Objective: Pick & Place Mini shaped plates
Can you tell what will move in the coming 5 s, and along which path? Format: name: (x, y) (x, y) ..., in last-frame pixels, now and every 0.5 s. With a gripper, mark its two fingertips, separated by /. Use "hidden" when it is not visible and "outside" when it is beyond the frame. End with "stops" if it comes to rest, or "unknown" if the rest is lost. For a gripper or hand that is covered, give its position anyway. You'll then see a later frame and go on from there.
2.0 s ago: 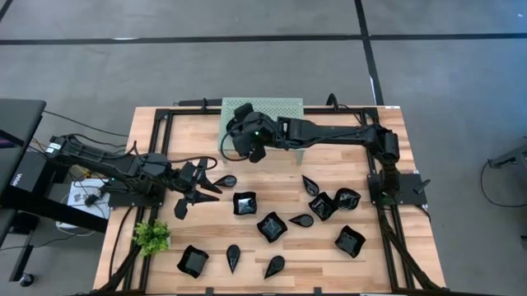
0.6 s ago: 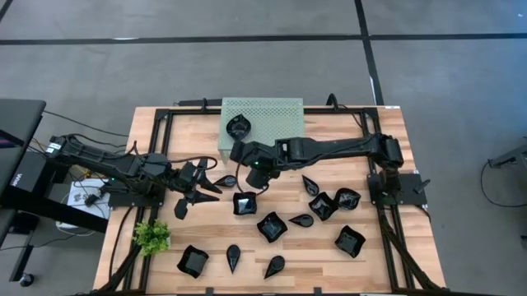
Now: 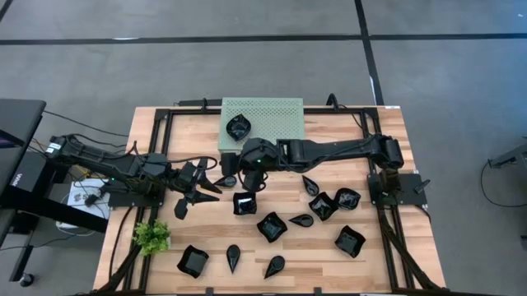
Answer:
black square mini plate: (323, 206) (323, 206) (323, 206) (323, 206) (323, 206) (323, 206) (323, 206) (323, 206) (315, 200) (286, 188) (265, 170)
robot's right gripper: (225, 164)/(220, 165) (224, 167)/(221, 161) (234, 149)/(235, 142) (279, 187)/(279, 181) (320, 205)/(322, 201) (331, 196)/(334, 192) (316, 210)/(320, 207) (314, 215)/(320, 209) (316, 216)/(317, 215) (287, 205)/(287, 205) (267, 160)/(267, 159)

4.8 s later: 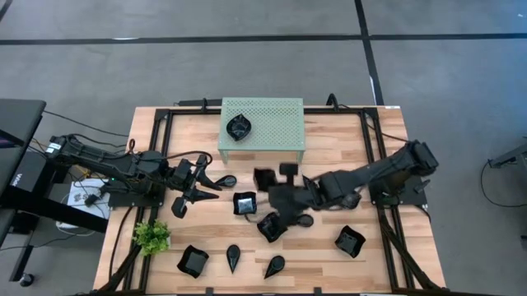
black square mini plate: (265, 180) (265, 155) (265, 130) (265, 125) stops
black square mini plate: (272, 227) (272, 227) (272, 227) (272, 227) (272, 227) (271, 226) (270, 224) (269, 222) (268, 214) (265, 184) (267, 125)
robot's right gripper: (270, 190)/(270, 190) (267, 137)/(267, 137) (268, 136)/(268, 132) (262, 170)/(263, 161) (276, 241)/(275, 233) (277, 238)/(276, 230) (276, 237)/(275, 231) (278, 234)/(277, 226) (274, 228)/(274, 227) (267, 190)/(267, 189) (270, 128)/(271, 128)

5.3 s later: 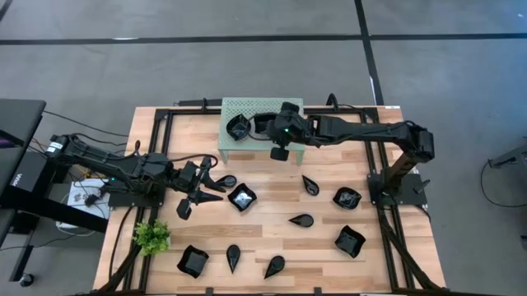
black square mini plate: (242, 197) (242, 197) (242, 197) (241, 196) (250, 187) (265, 159) (265, 115) (264, 120) stops
robot's left gripper: (226, 192)/(223, 199) (228, 210)/(225, 216) (246, 208)/(244, 214) (238, 203)/(236, 211) (244, 209)/(244, 209) (267, 157)/(267, 157) (270, 125)/(270, 125) (266, 125)/(267, 128) (265, 173)/(265, 180) (204, 252)/(203, 258) (193, 276)/(191, 282)
robot's right gripper: (268, 133)/(269, 128) (268, 170)/(268, 162) (294, 191)/(294, 185) (291, 181)/(292, 176) (291, 181)/(292, 176) (291, 179)/(292, 173) (291, 179)/(292, 173) (293, 179)/(293, 174) (293, 179)/(293, 174) (290, 178)/(290, 172) (289, 174)/(290, 169)

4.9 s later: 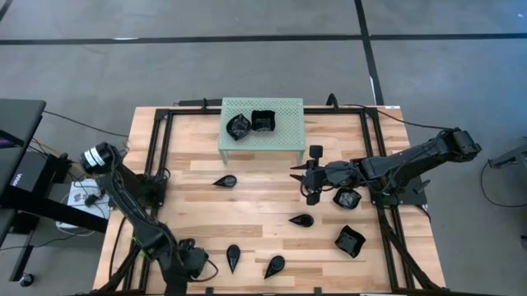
black square mini plate: (193, 261) (193, 261) (191, 261) (194, 255) (195, 252) (192, 250) (202, 231) (230, 187) (259, 143) (262, 124) (263, 121)
robot's left gripper: (194, 276)/(192, 282) (194, 275)/(192, 281) (194, 273)/(193, 279) (194, 264)/(193, 270) (194, 261)/(192, 267) (191, 265)/(189, 269) (197, 259)/(196, 263) (227, 239)/(227, 239) (262, 157)/(262, 157) (268, 133)/(268, 133) (267, 130)/(267, 130)

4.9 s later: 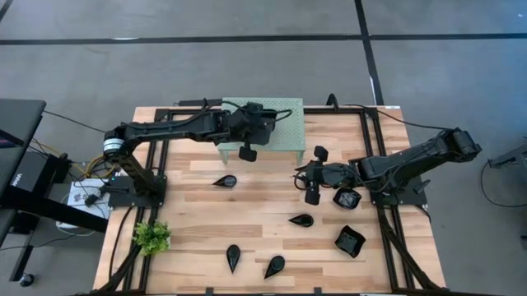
black square mini plate: (350, 242) (350, 242) (350, 242) (350, 242) (350, 242) (350, 242) hidden (350, 242) (353, 236) (346, 234) (297, 205)
robot's left gripper: (267, 131)/(267, 131) (265, 123)/(265, 126) (269, 122)/(269, 128) (274, 121)/(274, 127) (281, 166)/(280, 172) (236, 193)/(234, 200) (226, 193)/(224, 200) stops
robot's right gripper: (293, 176)/(294, 171) (293, 176)/(294, 171) (293, 176)/(294, 170) (293, 176)/(294, 170) (291, 169)/(292, 163) (303, 197)/(305, 191) (339, 238)/(342, 233) (338, 248)/(340, 243) (339, 249)/(342, 245) (338, 247)/(338, 246) (291, 229)/(291, 229)

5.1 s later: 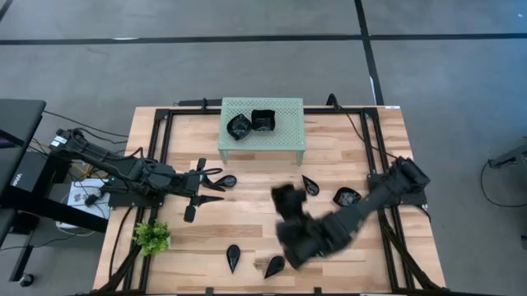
black square mini plate: (285, 197) (267, 118) stops
black leaf-shaped mini plate: (347, 198) (347, 198) (347, 198) (347, 198) hidden hidden (347, 198) (345, 197) (317, 203) (296, 198) (275, 192)
robot's left gripper: (226, 192)/(224, 198) (226, 191)/(224, 198) (226, 191)/(224, 198) (226, 191)/(224, 198) (226, 193)/(225, 200) (227, 194)/(225, 200) (228, 191)/(226, 197) (228, 191)/(227, 197) (228, 190)/(227, 197) (239, 202)/(237, 209) (251, 196)/(248, 206)
robot's right gripper: (281, 210)/(281, 210) (260, 129)/(260, 129) (259, 125)/(260, 123) (258, 142)/(259, 133) (301, 181)/(303, 171) (338, 210)/(341, 204) (342, 211)/(344, 205) (340, 208)/(340, 206) (319, 210)/(319, 210) (270, 211)/(270, 211) (265, 200)/(265, 200)

